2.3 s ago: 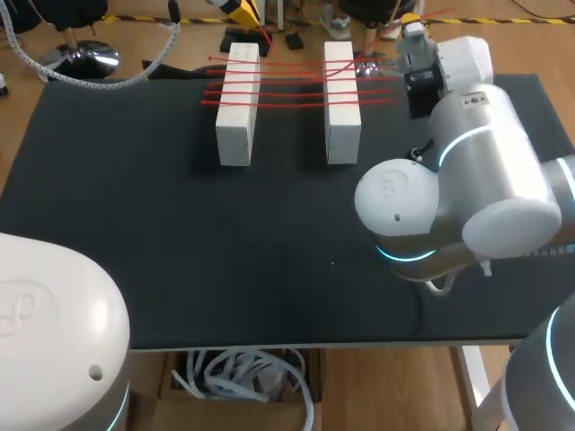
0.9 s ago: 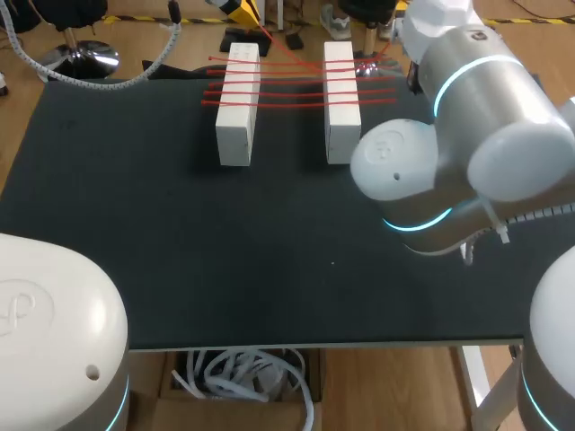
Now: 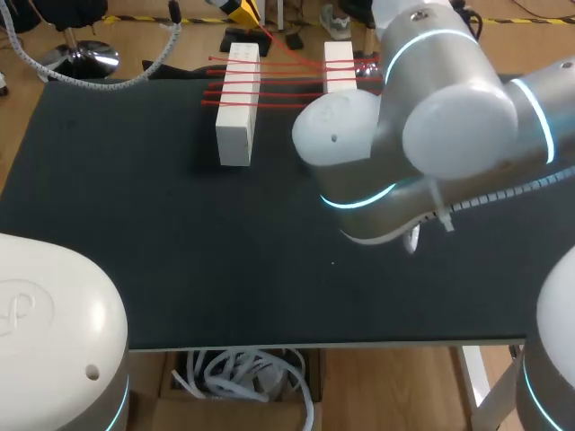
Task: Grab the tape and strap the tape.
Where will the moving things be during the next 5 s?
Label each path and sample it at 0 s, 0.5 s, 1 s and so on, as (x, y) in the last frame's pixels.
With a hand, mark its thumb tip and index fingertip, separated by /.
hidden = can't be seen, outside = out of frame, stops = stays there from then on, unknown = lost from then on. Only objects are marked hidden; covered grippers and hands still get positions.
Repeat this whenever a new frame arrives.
red zip tie: (341, 59) (344, 57) (347, 54) (350, 56) (350, 54) (350, 54) (348, 53) (343, 51) (338, 47) (328, 40) (316, 32)
robot's right gripper: (400, 6) (397, 3) outside (411, 5) (413, 4) (413, 4) outside outside outside (354, 1) (338, 8)

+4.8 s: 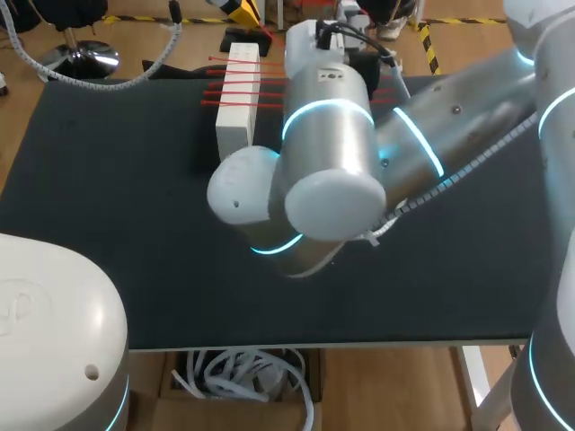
red zip tie: (322, 34) (315, 32) (313, 32) (312, 33) (310, 34) (309, 34) (307, 35) (305, 36) stops
robot's right gripper: (344, 6) (330, 3) (322, 7) (315, 8) (311, 10) (306, 11) (301, 12) (294, 13) (284, 16) (276, 16) (275, 16)

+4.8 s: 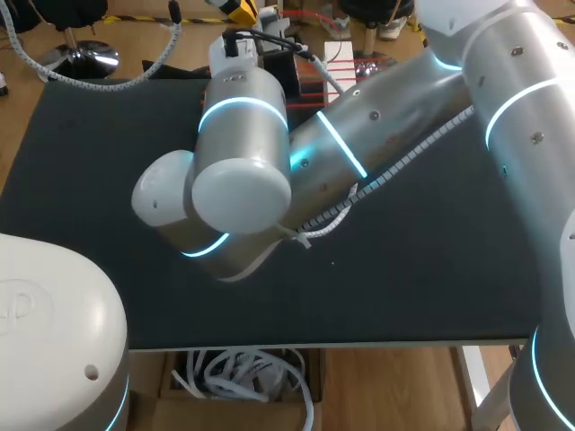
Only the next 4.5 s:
red zip tie: (302, 37) (302, 33) (302, 30) (302, 31) (302, 32) (253, 72) (204, 112) (153, 144) (107, 157) (85, 160)
human hand: outside outside outside outside outside outside outside outside (470, 340)/(437, 358) (447, 338)/(414, 356)
robot's left gripper: (252, 15) (253, 15) (253, 15) (253, 15) (253, 15) (246, 23) (181, 79) (107, 128) (63, 139) (45, 136)
robot's right gripper: (274, 16) (280, 12) (301, 1) outside outside outside stops

